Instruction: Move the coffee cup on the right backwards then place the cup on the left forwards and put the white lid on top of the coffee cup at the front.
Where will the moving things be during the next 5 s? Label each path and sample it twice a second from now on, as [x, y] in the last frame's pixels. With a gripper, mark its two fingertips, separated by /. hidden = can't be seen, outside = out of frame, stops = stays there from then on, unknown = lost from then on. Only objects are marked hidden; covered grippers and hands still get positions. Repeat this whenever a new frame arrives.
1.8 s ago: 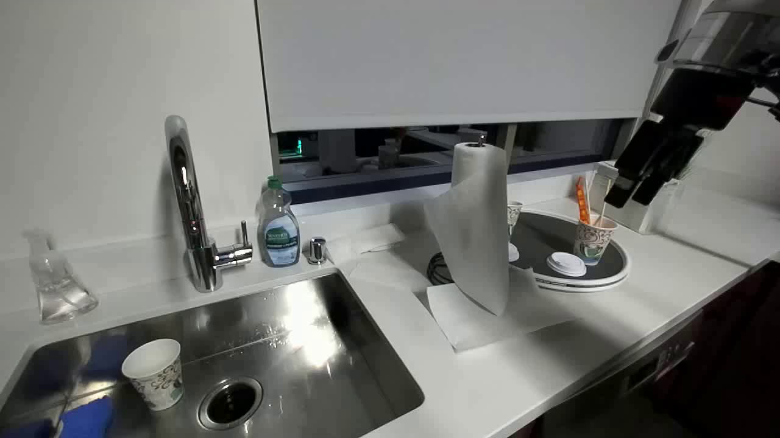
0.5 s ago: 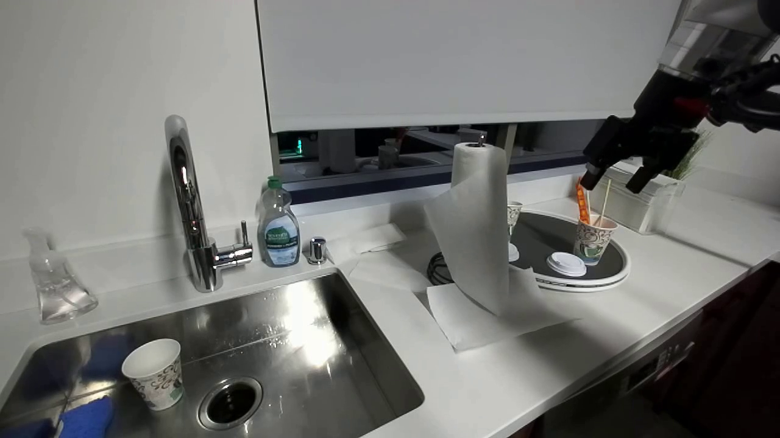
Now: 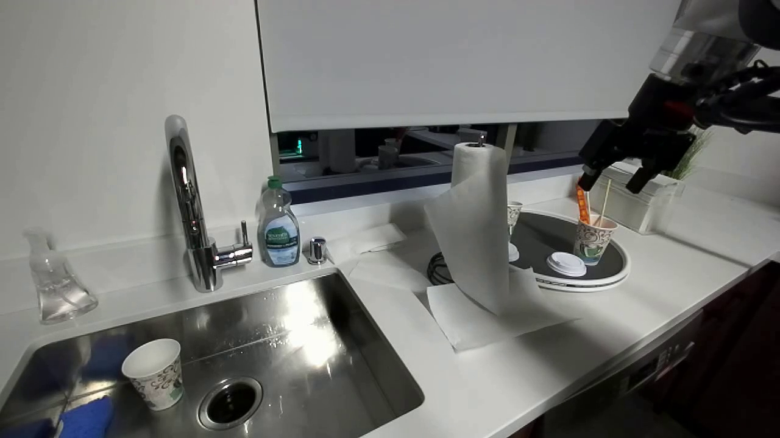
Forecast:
patterned paper cup with orange packet and stirrer: [595, 240] [595, 240] [595, 240] [595, 240] [595, 240] [595, 240] [595, 240] [595, 240] [595, 240] [591, 204] [579, 179]
gripper: [629, 190]/[585, 188] [603, 192]/[554, 185] [613, 213]/[566, 207] [651, 223]/[600, 222] [634, 221]/[592, 224] [634, 218]/[600, 230] [614, 213]/[583, 225] [590, 227]/[571, 234] [580, 228]/[577, 229] [588, 201]/[587, 201] [564, 163]/[563, 163]

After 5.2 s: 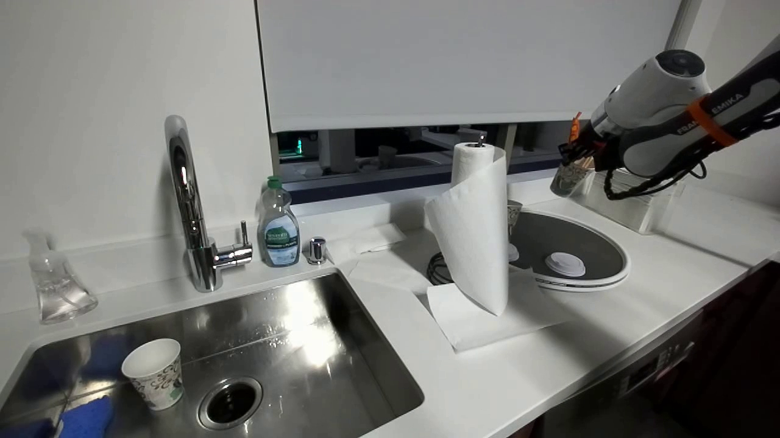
patterned paper cup with orange packet and stirrer: [572, 173] [559, 167] [550, 191] [550, 201] [550, 205] [544, 209] stops
gripper: [565, 163]/[564, 163] [554, 156]/[553, 156] [534, 187]/[532, 188] [546, 192]/[545, 192] [539, 196]/[538, 196] [541, 198]/[530, 201] [560, 173]/[534, 178] [553, 159]/[525, 164] [556, 186]/[530, 193] [546, 194]/[519, 199] [545, 203]/[515, 205]

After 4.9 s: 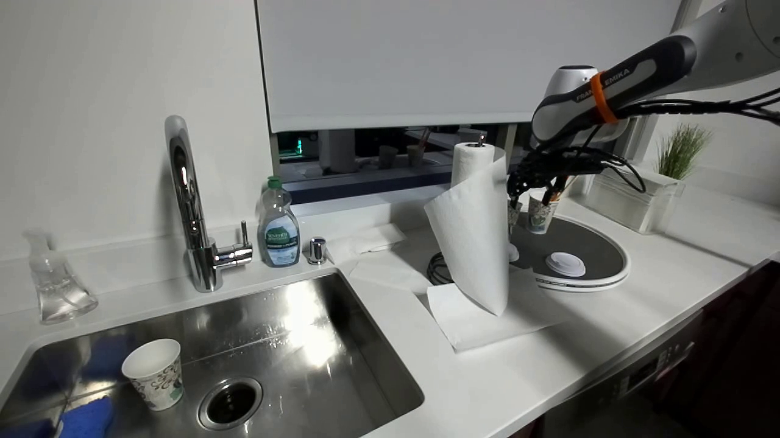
empty patterned paper cup: [507, 220] [507, 220] [507, 220] [516, 214] [531, 211] [588, 225] [633, 234] [613, 213] [590, 201] [579, 219] [581, 224]
white plastic cup lid: [565, 264] [565, 264] [565, 264] [565, 264] [566, 264] [572, 263] [578, 263] stops
white plastic cup lid: [502, 252] [502, 252] [502, 252] [503, 253] [505, 253] [512, 256] [519, 258] [524, 260] stops
gripper: [544, 204]/[515, 207] [545, 198]/[516, 197] [526, 212]/[509, 210] [520, 209]/[519, 209] [546, 198]/[545, 198] [609, 227]/[607, 227] [662, 224]/[660, 223] [653, 198]/[651, 197] [606, 198]/[605, 197] [597, 214]/[595, 213] [608, 209]/[587, 200]

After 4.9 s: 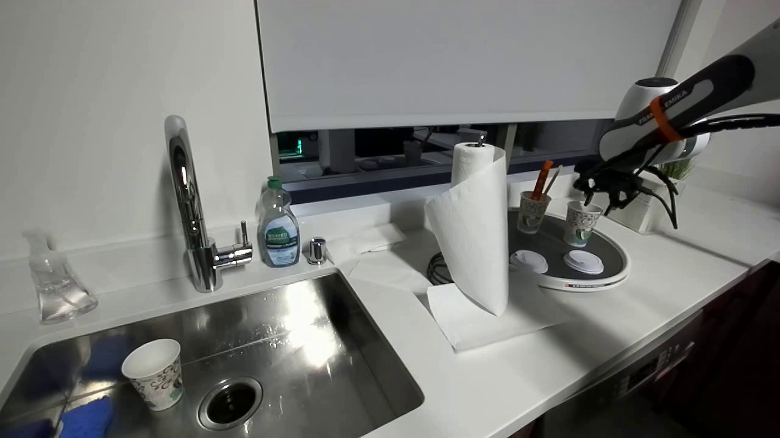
gripper: [606, 213]/[588, 204] [613, 177]/[578, 165] [580, 202]/[545, 193] [578, 212]/[544, 204] [575, 225]/[543, 222] [588, 251]/[556, 252] [585, 251]/[558, 254] [584, 244]/[562, 251] [590, 252]/[573, 264] stops

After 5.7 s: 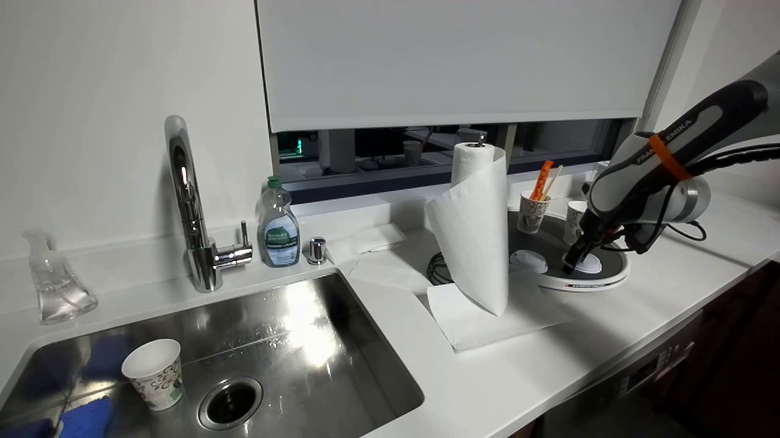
white plastic cup lid: [583, 262] [577, 260] [578, 259] [594, 220] [602, 192] [610, 197] [610, 197] [607, 193] [599, 195] [590, 200] [588, 204]
gripper: [576, 261]/[566, 271] [571, 262]/[568, 265] [572, 259]/[571, 260] [589, 219]/[587, 220] [597, 187]/[595, 189] [605, 198]/[603, 199] [603, 195]/[601, 196] [603, 194]/[601, 195] [594, 195]/[592, 197] [585, 200]/[584, 201] [584, 206]/[582, 207]

